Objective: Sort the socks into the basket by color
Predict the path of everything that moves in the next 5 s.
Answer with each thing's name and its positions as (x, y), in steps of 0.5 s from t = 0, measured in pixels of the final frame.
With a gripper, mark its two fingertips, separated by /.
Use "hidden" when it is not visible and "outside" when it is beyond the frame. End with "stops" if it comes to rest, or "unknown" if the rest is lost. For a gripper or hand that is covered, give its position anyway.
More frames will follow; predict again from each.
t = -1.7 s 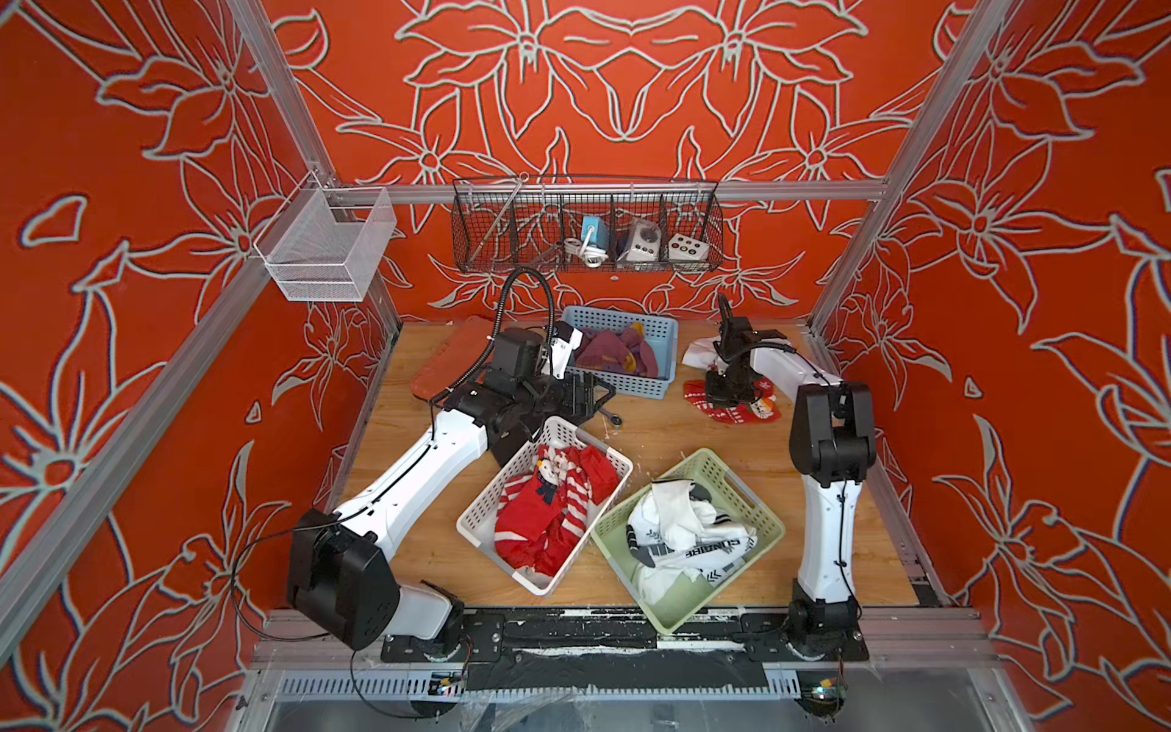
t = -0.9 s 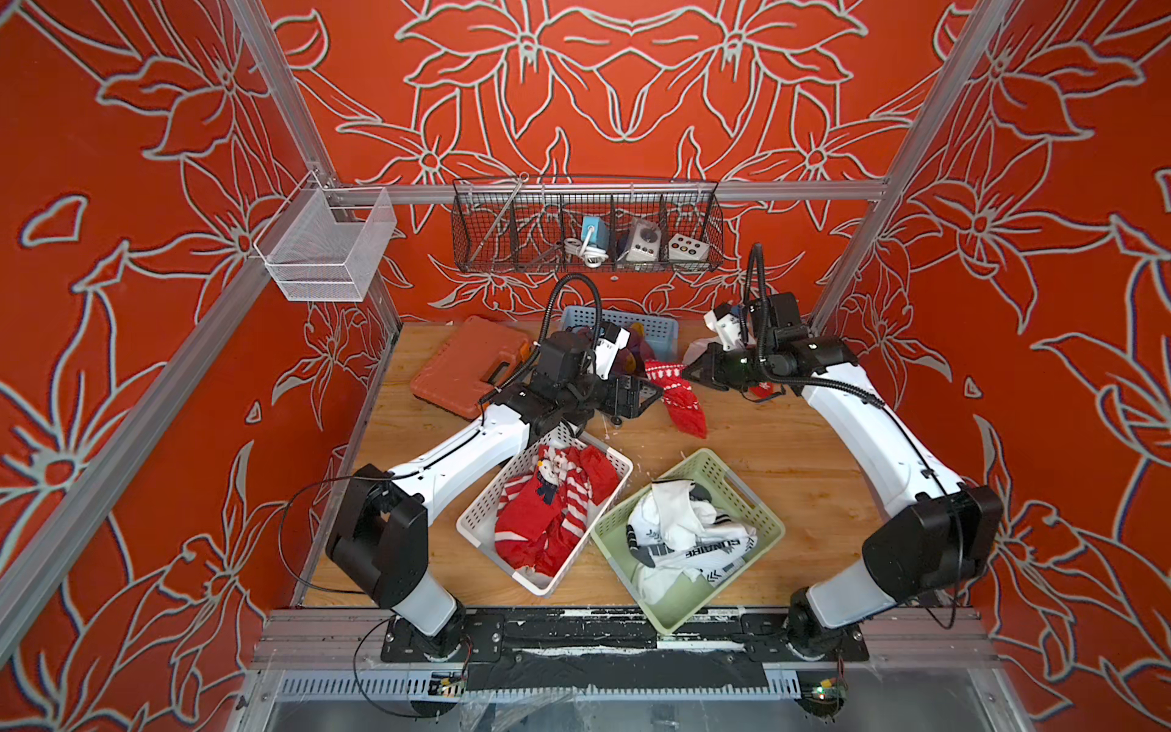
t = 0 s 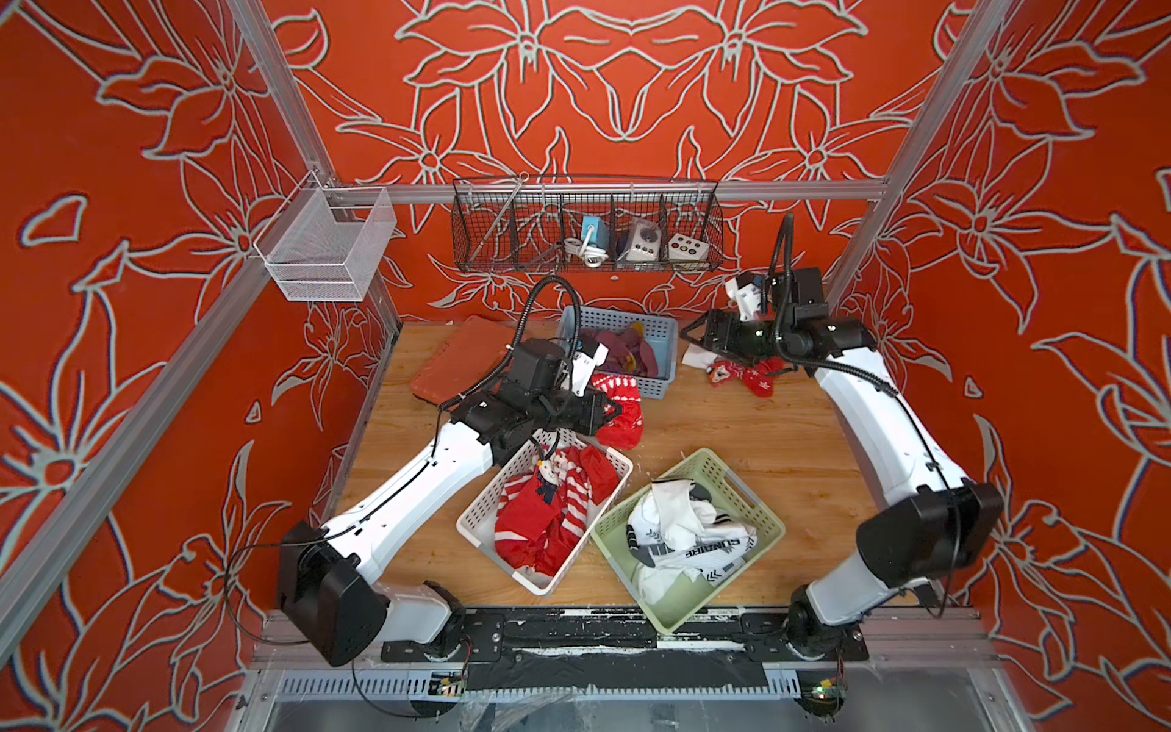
red sock with white snowflake pattern: (618, 410) (590, 450) (567, 479) stops
red sock with Christmas figure: (741, 377) (741, 377) (741, 379) (739, 386) (715, 386) (661, 397) (637, 426) (592, 475) (553, 522) stops
left gripper: (622, 406)/(617, 414) (587, 450)/(579, 459) (567, 466)/(556, 479) (596, 428)/(582, 447) (631, 414)/(612, 436) (643, 418)/(624, 440) (628, 427)/(613, 448) (592, 452)/(581, 468) (572, 484)/(559, 497) (574, 471)/(562, 489) (577, 442)/(567, 463)
right gripper: (681, 331)/(695, 348) (718, 345)/(732, 360) (747, 361)/(761, 373) (745, 370)/(754, 378) (723, 365)/(728, 372) (679, 376)/(682, 383) (640, 398)/(645, 406) (657, 371)/(666, 384) (712, 329)/(725, 345) (744, 335)/(756, 349) (755, 353)/(766, 363)

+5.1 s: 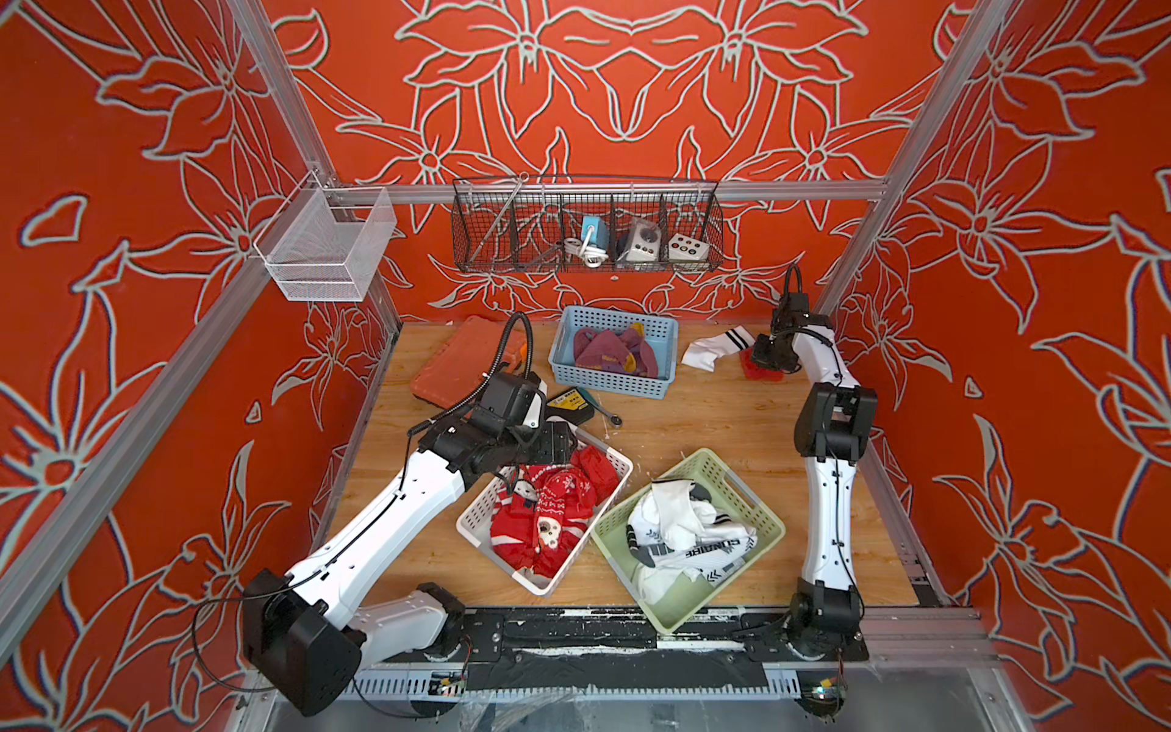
plain red sock: (761, 364) (748, 368) (682, 375) (654, 381) (633, 393) (621, 411) (607, 433) (593, 459) (587, 474) stops
left gripper: (578, 439)/(567, 459) (595, 423)/(582, 445) (628, 408)/(609, 430) (644, 407)/(624, 430) (646, 402)/(627, 424) (626, 407)/(615, 421) (606, 417)/(599, 426) (583, 437)/(575, 450) (576, 459)/(562, 476) (587, 467)/(571, 481) (589, 443)/(574, 463)
right gripper: (756, 355)/(767, 364) (754, 351)/(759, 359) (695, 362)/(699, 368) (664, 373)/(668, 379) (643, 379)/(648, 386) (650, 368)/(657, 382) (661, 354)/(673, 371) (672, 344)/(687, 358) (673, 346)/(686, 359) (681, 339)/(695, 351) (693, 355)/(708, 364)

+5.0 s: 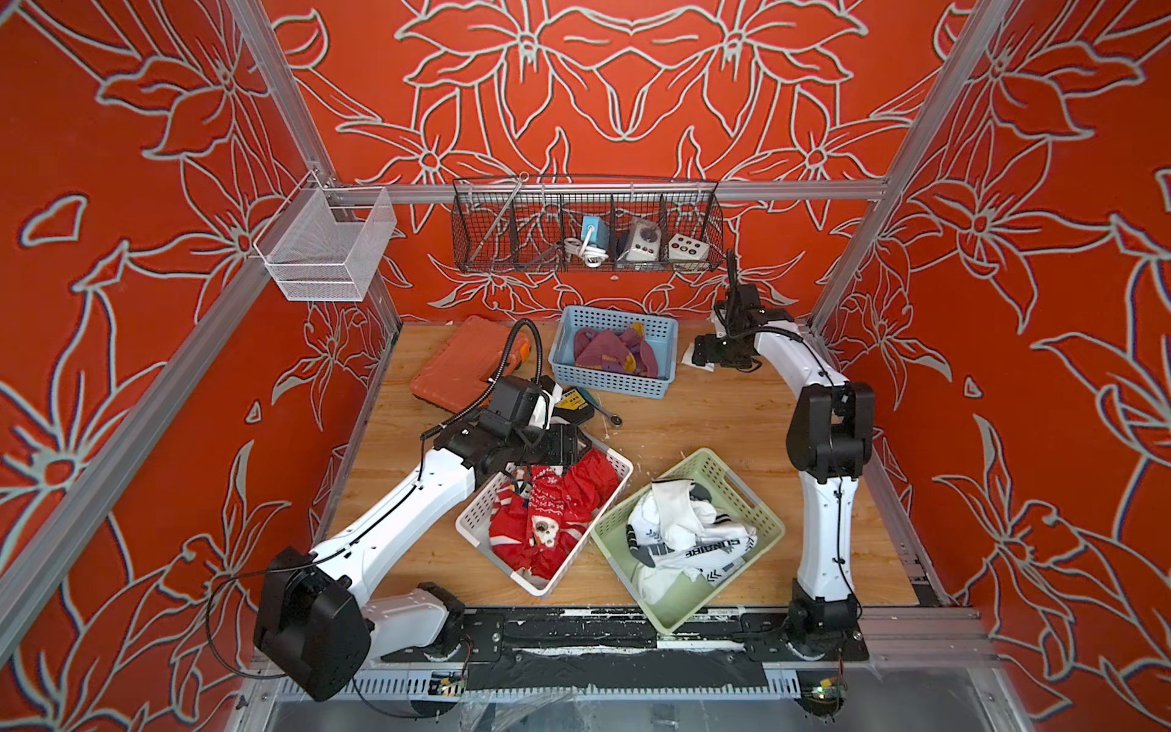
white sock with black stripes: (715, 348) (715, 348) (711, 351) (710, 355) (711, 358) (718, 354) (731, 359) (741, 393) (731, 456) (712, 501) (708, 512)
left gripper: (589, 443)/(574, 463) (586, 442)/(571, 462) (589, 432)/(575, 452) (590, 428)/(577, 448) (592, 426)/(579, 446) (601, 422)/(586, 442) (615, 418)/(597, 439) (641, 427)/(621, 449) (676, 448)/(654, 470) (686, 464)/(665, 488) (692, 484)/(674, 503)
right gripper: (693, 355)/(708, 364) (701, 339)/(715, 348) (699, 348)/(712, 355) (705, 351)/(715, 358) (714, 349)/(721, 355) (726, 334)/(732, 342) (743, 340)/(748, 348) (754, 372)/(759, 380) (742, 437)/(748, 446) (729, 485)/(737, 496) (722, 487)/(734, 503)

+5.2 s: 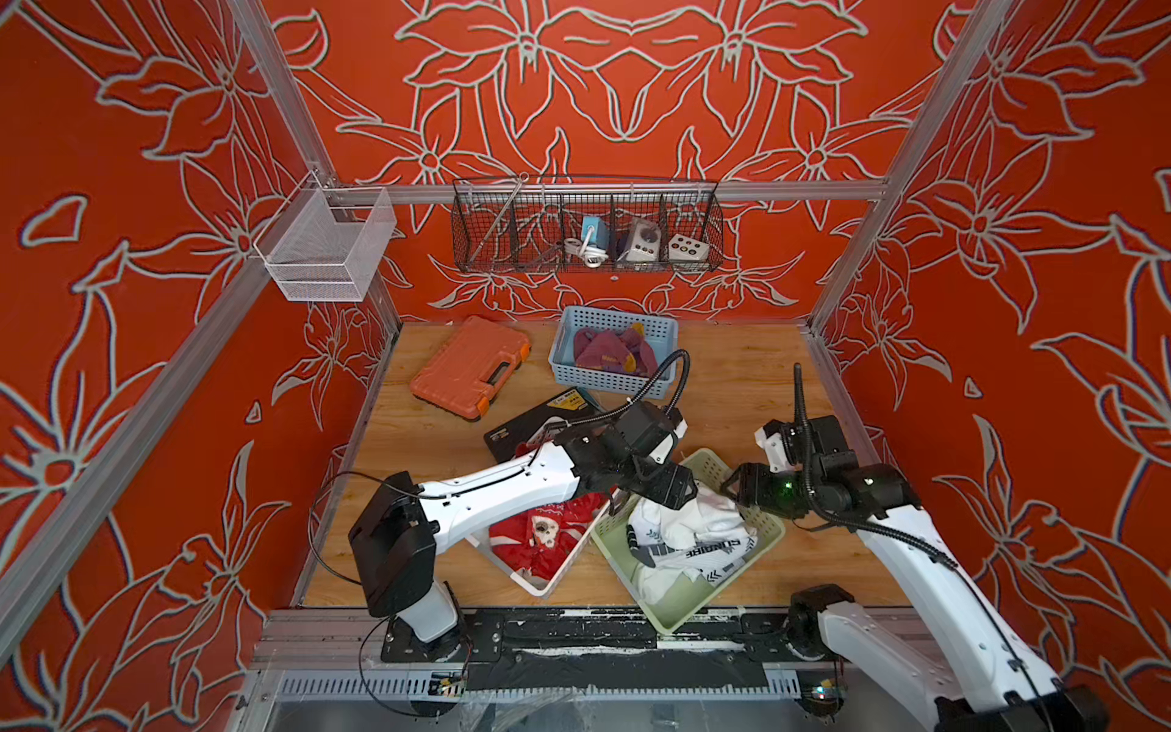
left gripper: (695, 492)/(679, 509) (708, 502)/(693, 518) (676, 531)/(657, 547) (656, 554)/(637, 570) (666, 541)/(648, 558) (676, 528)/(659, 545) (683, 522)/(667, 539) (685, 524)/(669, 540) (661, 501)/(646, 521) (607, 457)/(594, 483) (566, 440)/(557, 467)
right gripper: (719, 485)/(734, 503) (722, 485)/(735, 503) (714, 489)/(728, 505) (714, 471)/(728, 486) (712, 487)/(727, 501) (711, 503)/(725, 516) (713, 505)/(728, 518) (717, 500)/(732, 512) (715, 510)/(730, 521) (711, 512)/(725, 525) (722, 468)/(732, 485)

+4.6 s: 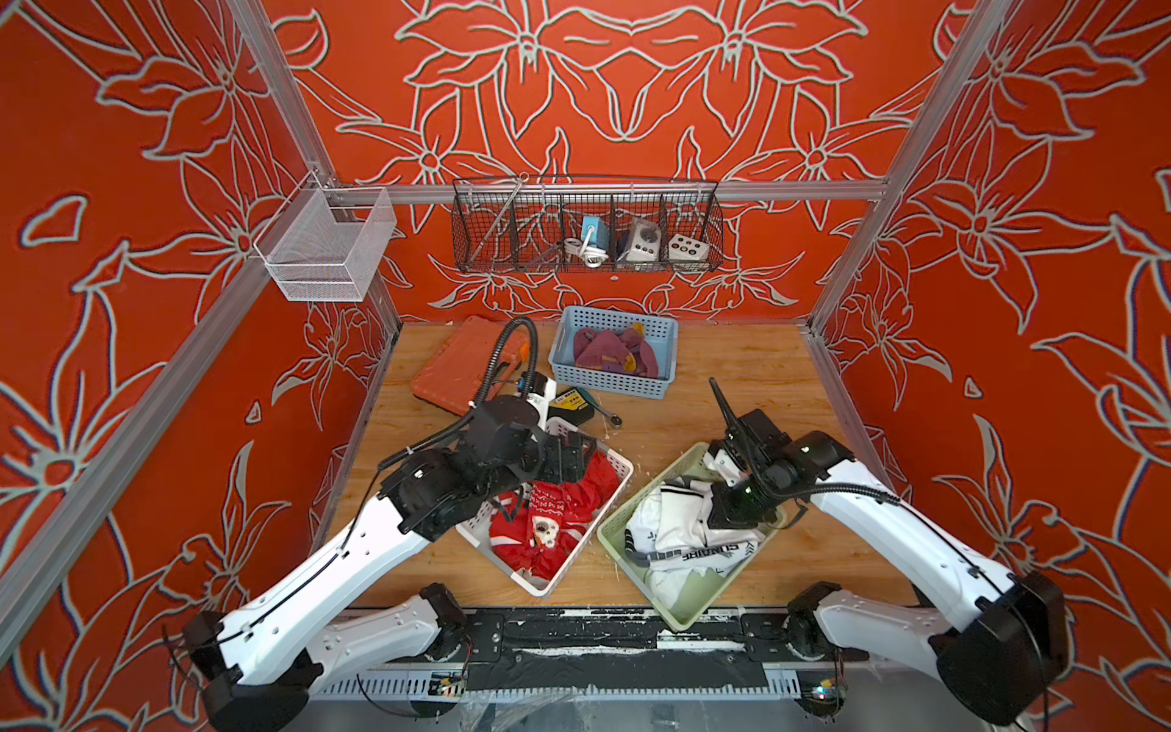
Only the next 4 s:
left gripper: (597, 448)/(584, 476) (558, 438)/(550, 465) (519, 429)/(516, 455) (495, 428)/(495, 453) (496, 438)/(496, 462) (506, 441)/(506, 464) stops
right gripper: (710, 512)/(725, 525) (725, 457)/(734, 475) (741, 403)/(744, 424) (756, 387)/(755, 412) (767, 423)/(763, 448) (757, 425)/(752, 451) stops

